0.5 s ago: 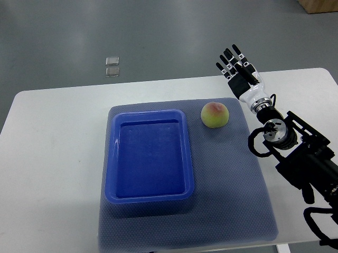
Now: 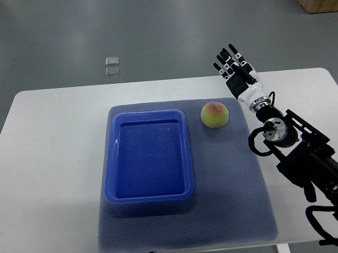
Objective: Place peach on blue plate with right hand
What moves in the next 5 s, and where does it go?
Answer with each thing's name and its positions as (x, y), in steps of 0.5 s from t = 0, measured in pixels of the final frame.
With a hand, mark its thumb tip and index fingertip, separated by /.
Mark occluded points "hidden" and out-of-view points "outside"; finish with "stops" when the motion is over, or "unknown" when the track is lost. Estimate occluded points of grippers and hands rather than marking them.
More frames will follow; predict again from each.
yellow-red peach: (215, 115) (215, 115) (215, 115) (215, 115) (214, 115) (208, 114) (218, 64) (194, 60) (127, 112) (152, 128) (155, 139)
right robot hand: (245, 66)/(230, 45) (236, 86)/(219, 64) (227, 106)/(208, 84) (218, 125)/(197, 104) (222, 125)/(204, 103) (218, 124)/(203, 100) (230, 77)/(210, 49) (206, 75)/(185, 41) (140, 124)/(121, 94) (162, 139)/(146, 114) (165, 150)/(150, 125)

